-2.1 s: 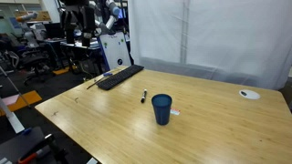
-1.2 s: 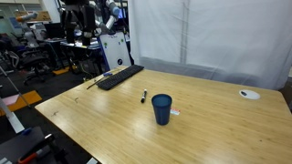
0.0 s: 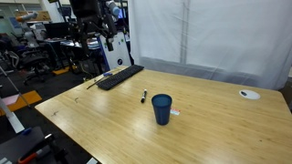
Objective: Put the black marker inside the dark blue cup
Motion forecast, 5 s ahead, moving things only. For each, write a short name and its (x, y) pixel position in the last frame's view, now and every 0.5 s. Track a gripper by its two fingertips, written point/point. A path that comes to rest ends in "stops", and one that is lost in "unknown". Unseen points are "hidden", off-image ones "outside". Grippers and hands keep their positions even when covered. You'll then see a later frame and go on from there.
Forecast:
black two-finger gripper: (88, 55)/(111, 51) (98, 52)/(121, 46) (98, 56)/(120, 50) (102, 70)/(122, 67) (121, 69)/(139, 67) (125, 73)/(143, 71) (130, 77)/(146, 76) (134, 82)/(149, 81) (135, 87)/(150, 87) (137, 89)/(151, 90) (138, 91)/(152, 92)

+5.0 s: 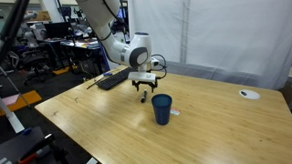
black and white marker: (144, 96) (144, 96) (144, 96) (145, 92) (149, 77) (154, 72) (155, 76) (157, 81) (162, 84) (160, 88) (158, 92)
black two-finger gripper: (138, 91)/(152, 92) (139, 93)/(152, 94) (143, 93)/(149, 93) (144, 90)/(148, 90) (148, 75)/(152, 75) (153, 68)/(158, 68) (154, 69)/(159, 69) (156, 73)/(161, 74) (160, 76)/(165, 77) (160, 81)/(165, 82) (158, 85)/(163, 87)

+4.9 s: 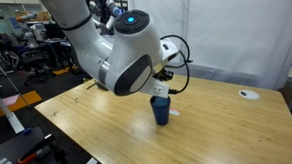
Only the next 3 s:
black and white marker: (156, 92) (161, 93) (162, 98) (163, 107) (163, 109) stops
black two-finger gripper: (156, 85)/(162, 87) (161, 86)/(166, 88) (162, 91)/(167, 93) (154, 91)/(171, 96) (140, 85)/(162, 93) (135, 74)/(153, 82) (134, 69)/(152, 75)

